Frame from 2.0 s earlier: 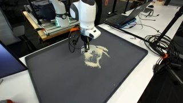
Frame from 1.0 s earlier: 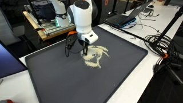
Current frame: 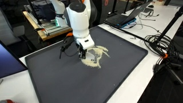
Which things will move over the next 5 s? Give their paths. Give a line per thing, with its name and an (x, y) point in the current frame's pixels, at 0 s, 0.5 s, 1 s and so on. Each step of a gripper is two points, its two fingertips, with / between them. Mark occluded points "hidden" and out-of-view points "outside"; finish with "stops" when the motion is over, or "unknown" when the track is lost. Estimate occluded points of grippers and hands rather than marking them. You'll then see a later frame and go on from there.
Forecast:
white plastic scraper: (87, 57) (91, 48) (95, 40) (99, 31) (104, 23) (106, 21) (109, 20) (113, 18) (113, 19) (110, 21) (106, 23)
gripper: (84, 58)/(84, 58) (84, 55)/(84, 55) (89, 44)/(89, 44) (97, 33)/(97, 33) (101, 26)/(102, 26) (104, 24)/(104, 24) (106, 23)/(106, 23) (110, 22)/(110, 22) (112, 21)/(112, 21) (107, 25)/(107, 25) (104, 25)/(103, 25)

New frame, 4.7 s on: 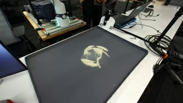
white plastic scraper: (107, 22) (105, 23) (100, 24) (97, 22) (94, 22) (91, 24) (87, 26) (85, 27) (84, 29) (82, 32) (80, 35)
gripper: (104, 25)/(104, 25) (102, 25)/(102, 25) (97, 26)/(97, 26) (94, 24)/(94, 24) (92, 24)/(92, 24) (89, 27)/(89, 27) (86, 29)/(87, 28) (86, 29)/(86, 29) (85, 31)/(86, 31) (85, 35)/(85, 35) (82, 36)/(83, 36)

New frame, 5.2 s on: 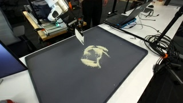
white plastic scraper: (79, 36) (79, 36) (80, 35) (79, 38) (79, 43) (79, 47) (79, 47) (80, 46) (82, 45) (81, 44) (78, 43)
gripper: (82, 36)/(82, 36) (82, 36)/(82, 35) (83, 34)/(83, 34) (83, 36)/(83, 36) (82, 42)/(83, 42) (81, 46)/(82, 46) (82, 45)/(82, 45) (82, 44)/(82, 44) (85, 44)/(85, 43) (84, 44)/(84, 44) (80, 46)/(80, 46)

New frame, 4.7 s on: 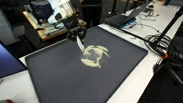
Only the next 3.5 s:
white plastic scraper: (80, 44) (77, 43) (73, 42) (80, 33) (87, 25) (94, 17) (96, 12) (92, 7)
gripper: (82, 45)/(83, 45) (77, 47)/(78, 47) (73, 42)/(73, 42) (77, 35)/(78, 35) (85, 26)/(86, 26) (92, 21)/(92, 21) (93, 17)/(93, 17) (89, 10)/(89, 10)

